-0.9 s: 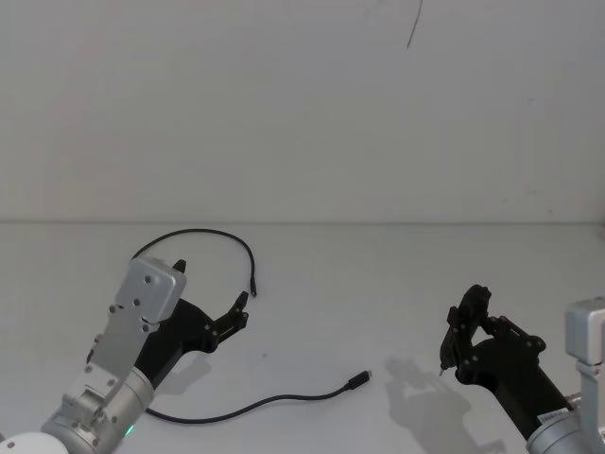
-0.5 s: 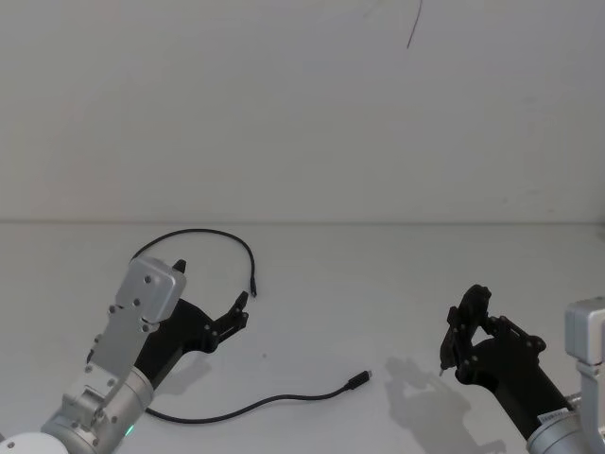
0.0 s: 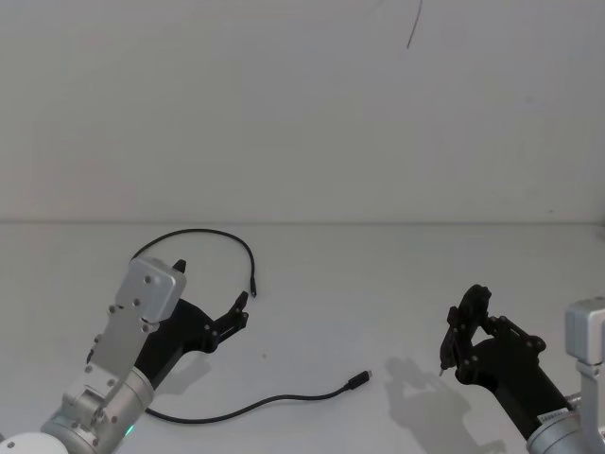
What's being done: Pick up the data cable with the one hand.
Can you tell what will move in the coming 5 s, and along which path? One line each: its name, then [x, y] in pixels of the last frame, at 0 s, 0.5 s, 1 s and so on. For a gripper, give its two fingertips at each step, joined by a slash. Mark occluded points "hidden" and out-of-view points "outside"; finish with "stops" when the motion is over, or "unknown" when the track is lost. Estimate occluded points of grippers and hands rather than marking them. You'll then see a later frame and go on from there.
robot's left gripper: [186, 261]/[245, 295] [187, 261]/[245, 295] [207, 277]/[262, 318] [207, 297]/[249, 348] [211, 303]/[244, 356] [225, 325]/[251, 379] [232, 339]/[256, 393] [243, 342]/[268, 395] [251, 347]/[278, 399] [260, 354]/[286, 406] [266, 363]/[286, 402]

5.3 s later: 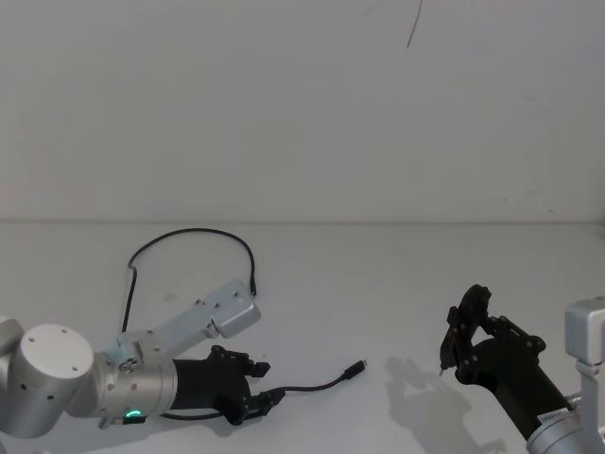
black data cable: [211, 332] [212, 327] [214, 322] [217, 313] [219, 305] stops
black electric screwdriver: [463, 327] [464, 312] [464, 297] [464, 263] [459, 229] [451, 216] [446, 215] [441, 214] [437, 215] [434, 217] [433, 218]
robot's left gripper: [270, 370]/[283, 395] [272, 381]/[274, 384] [280, 373]/[281, 376] [286, 343]/[288, 347] [283, 327]/[285, 332] [282, 322]/[284, 327] stops
robot's right gripper: [456, 314]/[473, 309] [456, 314]/[473, 309] [455, 295]/[472, 291] [457, 247]/[475, 242] [452, 213]/[470, 208] [440, 199]/[458, 194] [434, 197]/[451, 192] [433, 199]/[450, 195] [430, 201]/[447, 197] stops

